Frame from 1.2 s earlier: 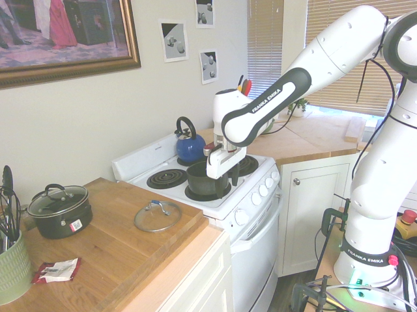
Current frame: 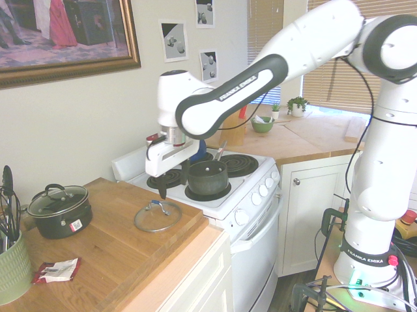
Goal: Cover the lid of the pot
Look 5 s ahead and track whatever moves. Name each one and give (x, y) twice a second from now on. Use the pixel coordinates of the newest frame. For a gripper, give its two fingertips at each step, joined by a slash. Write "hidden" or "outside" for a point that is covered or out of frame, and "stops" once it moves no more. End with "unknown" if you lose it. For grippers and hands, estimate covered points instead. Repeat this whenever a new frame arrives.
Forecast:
glass lid with metal handle: (158, 216) (158, 216) (158, 216) (158, 216) (158, 216) (157, 215) (157, 199) (166, 169) (195, 150) (207, 162) (202, 163)
robot gripper: (164, 199)/(184, 185) (150, 208)/(169, 192) (146, 214)/(163, 197) (148, 214)/(162, 201) (152, 214)/(162, 204) (154, 211)/(158, 205) (153, 194)/(157, 190) (163, 163)/(167, 160) (191, 144)/(195, 141) (203, 156)/(207, 153) (198, 157)/(202, 154)

